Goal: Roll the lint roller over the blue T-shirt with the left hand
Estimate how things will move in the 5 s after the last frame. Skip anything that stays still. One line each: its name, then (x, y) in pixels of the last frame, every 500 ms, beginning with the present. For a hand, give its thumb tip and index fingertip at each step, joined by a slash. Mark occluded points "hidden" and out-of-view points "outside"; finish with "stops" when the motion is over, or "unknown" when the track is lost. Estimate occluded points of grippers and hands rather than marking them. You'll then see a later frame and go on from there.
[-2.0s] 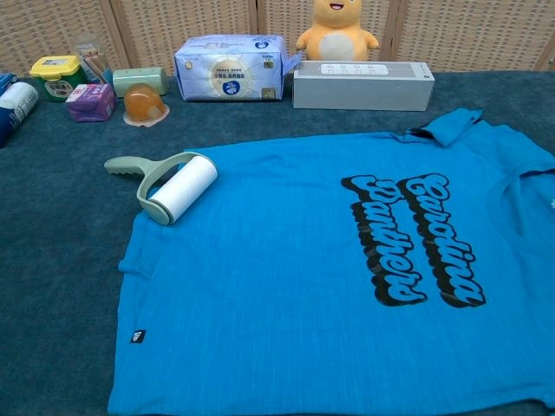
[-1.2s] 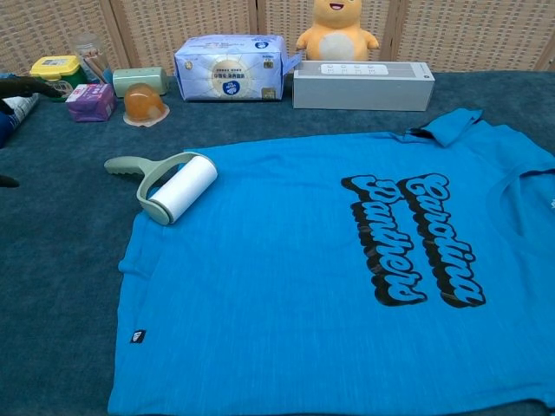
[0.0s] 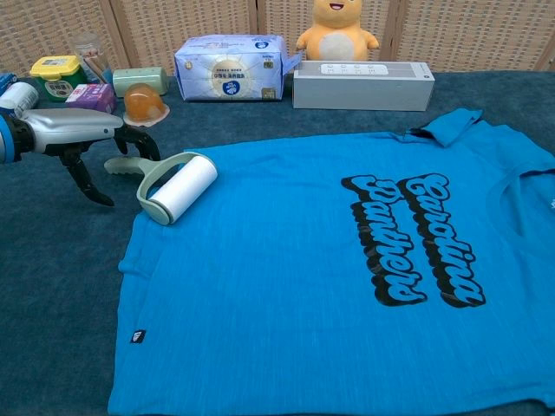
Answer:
green lint roller: (169, 183) (156, 186) (178, 176) (174, 159) (222, 134) (246, 150) (211, 175) (215, 179) (228, 185) (248, 188) (272, 191)
left robot hand: (113, 205)/(158, 159) (128, 206)/(151, 162) (145, 176)/(160, 159) (144, 169)/(154, 149) (193, 143)/(201, 127) (219, 151)/(228, 136) (185, 172)/(193, 158) (190, 175)/(198, 160) (202, 183)/(210, 167) (221, 186)/(229, 170) (243, 190)/(251, 173)

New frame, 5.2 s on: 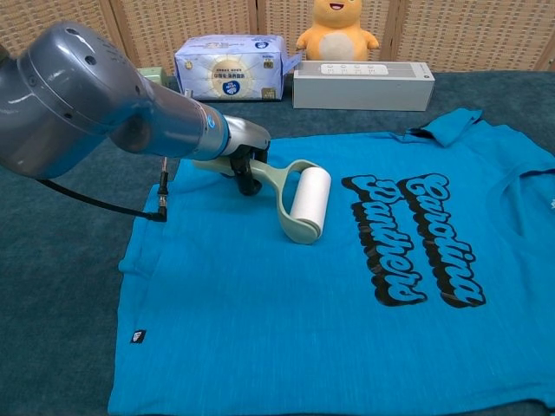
green lint roller: (281, 192) (297, 196) (314, 199) (330, 200) (343, 201) (350, 205) (340, 204) (309, 196) (268, 189) (232, 183) (202, 178)
left robot hand: (252, 192)/(260, 174) (268, 195)/(277, 177) (285, 197)/(294, 179) (300, 197)/(310, 180) (313, 198)/(323, 180) (320, 202)/(330, 184) (309, 201)/(319, 184) (280, 194)/(288, 177) (241, 188)/(249, 172) (206, 183)/(214, 167) (176, 179)/(184, 163)

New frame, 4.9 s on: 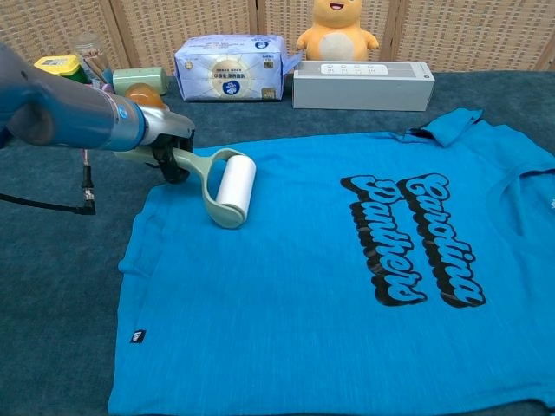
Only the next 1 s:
green lint roller: (205, 179) (191, 172) (184, 187)
left robot hand: (179, 179)/(186, 164) (165, 176)/(173, 159) (163, 191)/(172, 172)

